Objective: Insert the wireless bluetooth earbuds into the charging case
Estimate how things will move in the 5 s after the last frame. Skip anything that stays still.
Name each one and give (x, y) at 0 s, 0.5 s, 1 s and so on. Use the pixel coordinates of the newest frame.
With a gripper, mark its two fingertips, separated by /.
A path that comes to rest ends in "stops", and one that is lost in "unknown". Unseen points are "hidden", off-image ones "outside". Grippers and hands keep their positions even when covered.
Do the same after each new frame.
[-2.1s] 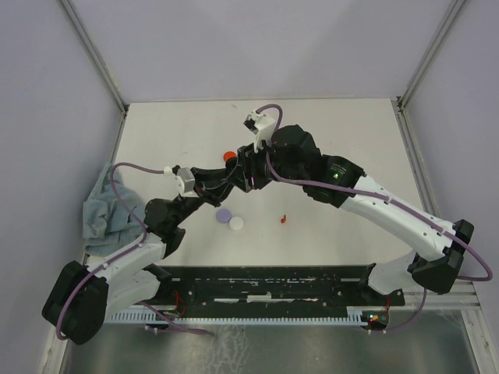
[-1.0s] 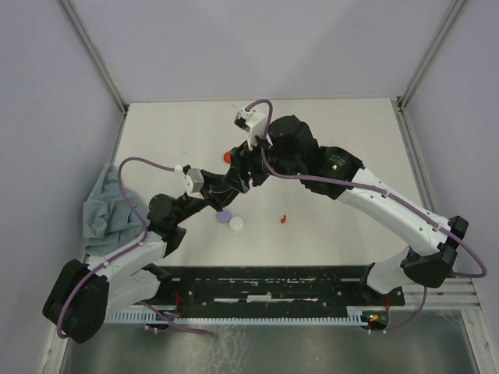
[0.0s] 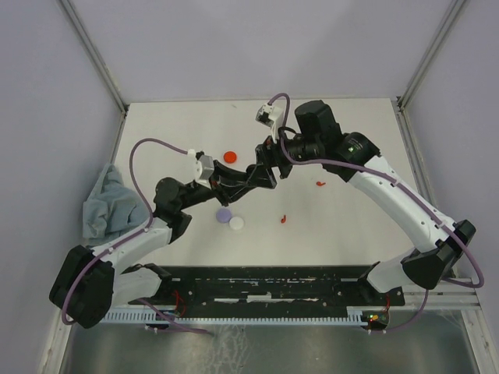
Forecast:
black charging case: (252, 173) (253, 175) (251, 185) (240, 204) stops
orange charging case: (230, 157) (230, 157) (230, 157) (230, 157) (230, 157) (230, 157) (230, 157) (230, 157) (234, 164) (242, 177) (258, 190)
robot's left gripper: (256, 176)/(258, 182) (256, 177)/(258, 180) (251, 190)/(255, 191) (240, 209)/(245, 208) (233, 210)/(243, 208) (215, 183)/(232, 183) (214, 149)/(234, 147) (220, 152)/(238, 151) (224, 158)/(236, 158) (244, 175)/(254, 182) (254, 182)/(264, 193)
robot's right gripper: (247, 184)/(257, 168) (252, 187)/(262, 171) (270, 187)/(288, 175) (280, 193)/(299, 182) (282, 193)/(302, 182) (285, 192)/(306, 180) (286, 192)/(307, 180) (287, 194)/(308, 182) (288, 195)/(309, 183) (290, 196)/(312, 185) (294, 197)/(316, 186)

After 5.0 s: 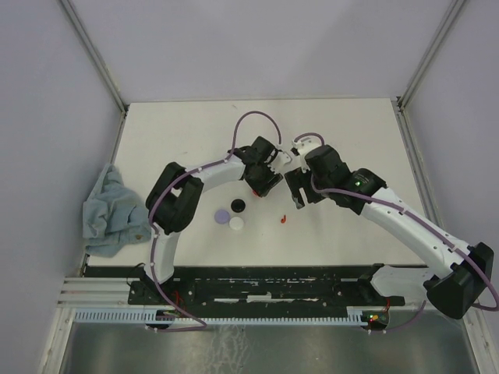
orange charging case: (258, 190) (257, 183) (256, 182) (255, 183) (254, 183) hidden (258, 181) (259, 179) (261, 177) (264, 179) (268, 180)
robot's left gripper: (255, 183)/(265, 194) (239, 177)/(251, 188) (240, 174)/(255, 181) (246, 179)/(260, 185) (247, 181)/(260, 185) (245, 180)/(257, 185) (252, 176)/(262, 187) (256, 169)/(265, 183) (260, 169)/(268, 184) (254, 166)/(265, 187) (252, 172)/(258, 193)
robot's right gripper: (294, 197)/(316, 186) (294, 198)/(316, 187) (295, 197)/(317, 186) (295, 197)/(317, 185) (295, 196)/(317, 185) (292, 190)/(314, 181) (279, 176)/(298, 170) (265, 173)/(278, 171) (260, 175)/(267, 174) (264, 179)/(267, 177) (270, 181)/(273, 178)

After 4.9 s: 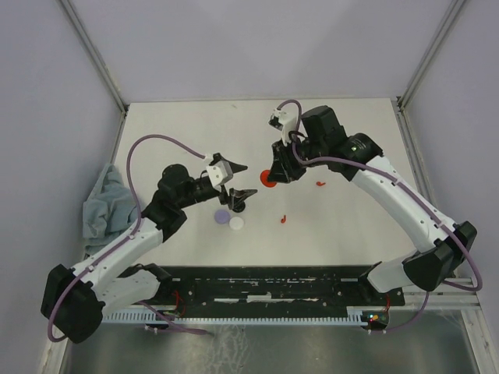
orange charging case: (267, 178) (269, 185) (266, 188) (267, 188) (267, 186) (264, 185) (261, 188) (247, 177) (233, 168) (227, 164) (225, 162)
robot's left gripper: (248, 169)/(257, 190) (261, 178)/(262, 194) (266, 188)/(265, 199) (268, 191)/(267, 196) (267, 187)/(267, 192) (266, 186)/(266, 191) (261, 191)/(261, 197) (248, 173)/(251, 178) (229, 171)/(234, 174) (225, 167)/(230, 170) (223, 166)/(228, 169)
robot's right gripper: (268, 178)/(271, 176) (270, 185)/(272, 182) (267, 189)/(268, 185) (267, 189)/(268, 185) (267, 186)/(272, 174) (267, 187)/(274, 173) (269, 182)/(277, 168) (280, 186)/(294, 175) (287, 221)/(300, 216) (280, 230)/(290, 226) (265, 216)/(274, 213)

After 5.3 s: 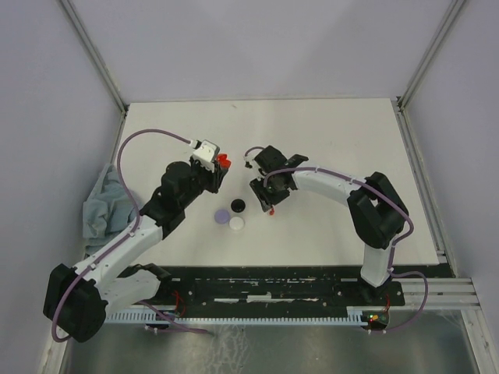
orange charging case: (223, 161) (220, 159) (216, 157) (215, 157) (216, 157) (216, 159) (222, 163) (232, 169) (236, 170) (234, 167) (233, 166)
orange earbud: (271, 211) hidden hidden hidden hidden hidden hidden (256, 172) (244, 159) (237, 165) (236, 166)
robot's left gripper: (221, 165)/(226, 168) (217, 162)/(222, 165) (214, 162)/(220, 164) (214, 162)/(219, 164) (214, 161)/(219, 164) (215, 162)/(220, 164) (221, 167)/(226, 171) (233, 171)/(236, 176) (237, 172)/(240, 177) (236, 168)/(239, 174) (235, 167)/(238, 172)
robot's right gripper: (264, 210)/(273, 204) (266, 218)/(271, 206) (271, 222)/(274, 211) (273, 224)/(276, 215) (270, 221)/(272, 214) (268, 217)/(269, 215) (264, 201)/(265, 199) (256, 171)/(258, 169) (241, 161)/(243, 159) (236, 165)/(237, 163) (234, 166)/(235, 164)

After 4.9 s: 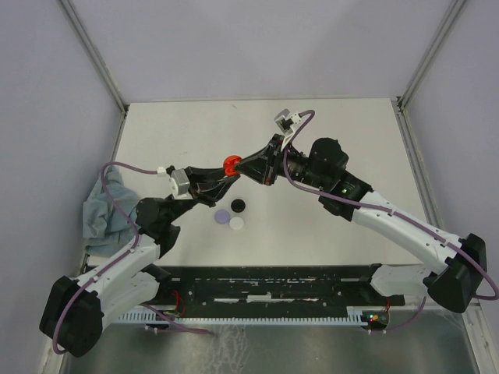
robot's right gripper: (234, 166)/(235, 165) (235, 166)/(238, 162) (242, 165)/(252, 156) (279, 155)/(303, 145) (304, 171)/(326, 167) (310, 178)/(328, 178) (307, 180)/(321, 181) (309, 192)/(322, 193) (313, 185)/(325, 183) stops

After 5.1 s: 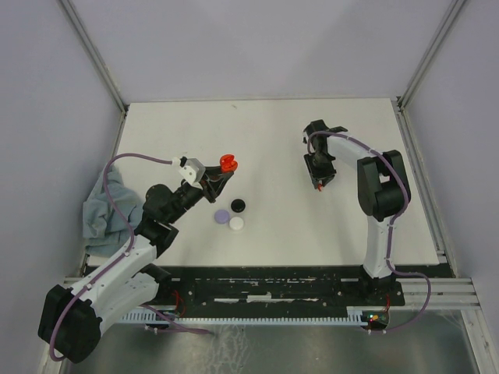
orange charging case: (228, 163) (230, 164) (238, 170) (244, 174) (245, 172) (244, 170) (244, 170) (245, 170) (246, 170) stops
orange earbud: (320, 187) (318, 189) (300, 177) (275, 164) (248, 170) (245, 169) (245, 169) (245, 170) (246, 170) hidden hidden
robot's left gripper: (228, 166)/(232, 170) (230, 167)/(234, 172) (237, 172)/(241, 177) (244, 176)/(247, 182) (246, 175)/(248, 180) (246, 172)/(248, 178) (246, 172)/(249, 177) (247, 172)/(249, 177) (247, 172)/(250, 177) (248, 173)/(250, 179) (251, 177)/(253, 182)
robot's right gripper: (316, 187)/(323, 185) (317, 189)/(320, 189) (297, 171)/(301, 170) (273, 159)/(276, 157) (246, 167)/(248, 165) (244, 168)/(246, 166) (242, 168)/(245, 165) (242, 169)/(246, 165) (243, 171)/(248, 165) (239, 172)/(245, 163) (246, 178)/(258, 158)

